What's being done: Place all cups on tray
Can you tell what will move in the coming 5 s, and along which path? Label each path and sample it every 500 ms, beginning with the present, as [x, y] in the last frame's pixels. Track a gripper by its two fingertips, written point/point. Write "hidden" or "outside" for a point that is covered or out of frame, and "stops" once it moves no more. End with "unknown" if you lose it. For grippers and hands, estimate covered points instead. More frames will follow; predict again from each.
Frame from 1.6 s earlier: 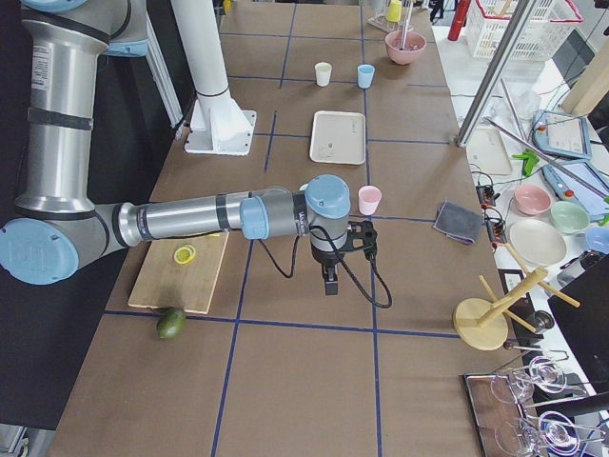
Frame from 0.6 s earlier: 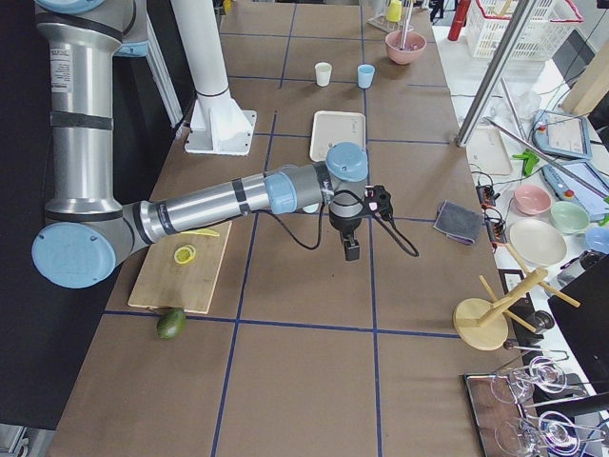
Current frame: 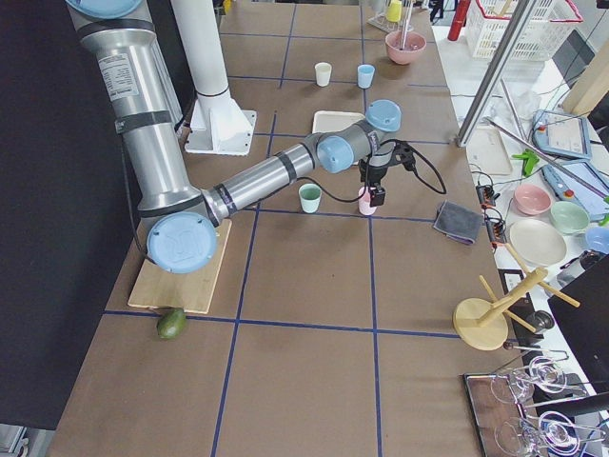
pink cup: [369, 200] [369, 200] [369, 200] [369, 199] [369, 193] [370, 162] [360, 151] [354, 145] stops
robot's left gripper: outside outside outside outside outside outside outside outside outside [356, 16]/[354, 24] [344, 39]/[343, 49]
robot's right gripper: [363, 183]/[372, 207] [374, 176]/[380, 197] [372, 184]/[379, 204] [370, 194]/[376, 213] [372, 197]/[373, 200] [370, 164]/[370, 165] [357, 147]/[357, 148] [353, 144]/[352, 153] [367, 139]/[368, 158] [374, 176]/[383, 198] [366, 207]/[378, 231]

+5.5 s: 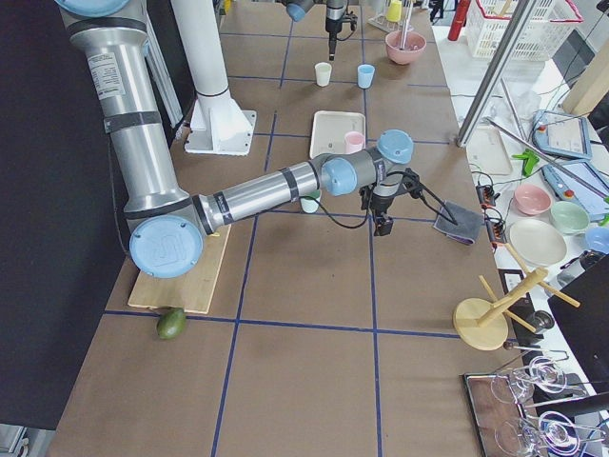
cream cup: [324, 74] [324, 74] [324, 74] [325, 75] [326, 90] [326, 105] [325, 111] stops
robot's left gripper: [332, 48]/[332, 58] [323, 56]/[322, 66] [320, 61]/[319, 70] [325, 64]/[325, 65] [332, 72]/[332, 72] [324, 97]/[324, 97] [320, 102]/[321, 103] [323, 81]/[327, 89] [325, 53]/[327, 63] stops
robot's right gripper: [365, 210]/[377, 234] [365, 210]/[377, 234] [365, 210]/[377, 234] [365, 210]/[377, 234] [365, 210]/[377, 234] [365, 210]/[377, 234] [365, 210]/[377, 234] [362, 199]/[371, 223] [339, 186]/[343, 207] [322, 190]/[324, 211] [312, 194]/[313, 215]

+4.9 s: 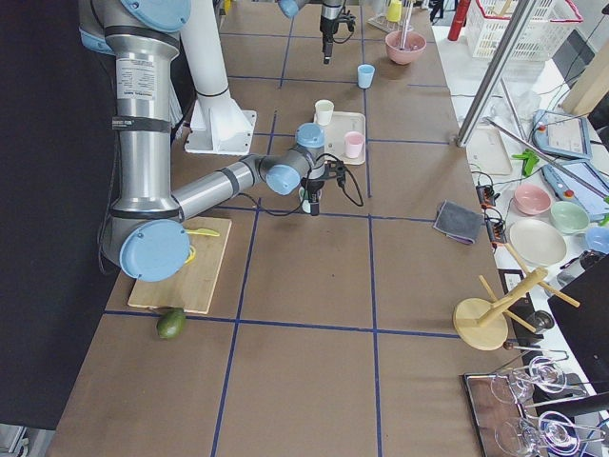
green cup: [310, 198] [312, 189] [314, 179] [317, 167] [321, 154] [324, 143] [324, 143] hidden hidden [324, 143] [324, 143]
robot's left gripper: [325, 51]/[326, 62] [325, 52]/[326, 62] [325, 52]/[326, 63] [325, 52]/[326, 63] [325, 52]/[326, 63] [325, 53]/[326, 63] [325, 52]/[326, 63] [336, 47]/[337, 58] [350, 39]/[351, 51] [357, 48]/[360, 59] [361, 53]/[365, 63]
robot's right gripper: [313, 194]/[315, 215] [310, 198]/[311, 209] [315, 185]/[315, 185] [320, 148]/[320, 148] [322, 141]/[322, 141] [321, 146]/[320, 149] [336, 137]/[332, 152] [356, 163]/[358, 183] [355, 204]/[363, 228] [350, 217]/[359, 241] [350, 217]/[359, 242]

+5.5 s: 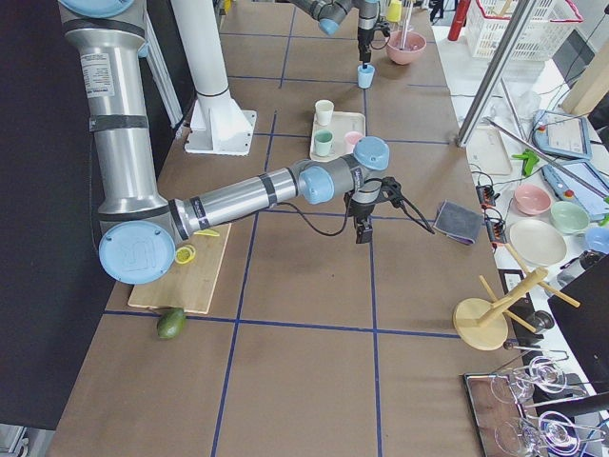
blue cup: [365, 76] [367, 79] [368, 83] [361, 99] [354, 115] stops
robot's left gripper: [361, 58]/[365, 67] [362, 66]/[363, 67] [367, 69]/[367, 69] [355, 91]/[355, 91] [351, 105]/[351, 105] [349, 102]/[353, 107] [343, 71]/[347, 82] [348, 27]/[345, 37] outside/[344, 4] outside outside
robot's right gripper: [350, 217]/[359, 242] [350, 217]/[359, 242] [350, 217]/[359, 242] [350, 217]/[359, 242] [350, 217]/[359, 242] [350, 218]/[359, 242] [348, 220]/[358, 244] [346, 221]/[356, 246] [346, 223]/[356, 248] [347, 227]/[357, 252] [333, 265]/[342, 295]

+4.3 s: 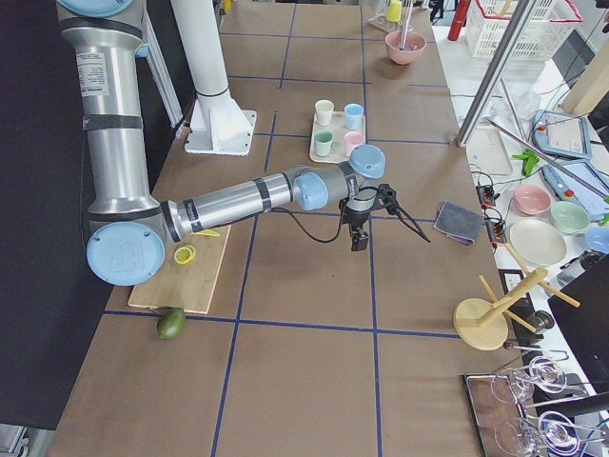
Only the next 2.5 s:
robot's right gripper: [345, 224]/[355, 249] [344, 246]/[354, 274] [317, 283]/[322, 315] [314, 286]/[318, 318] stops

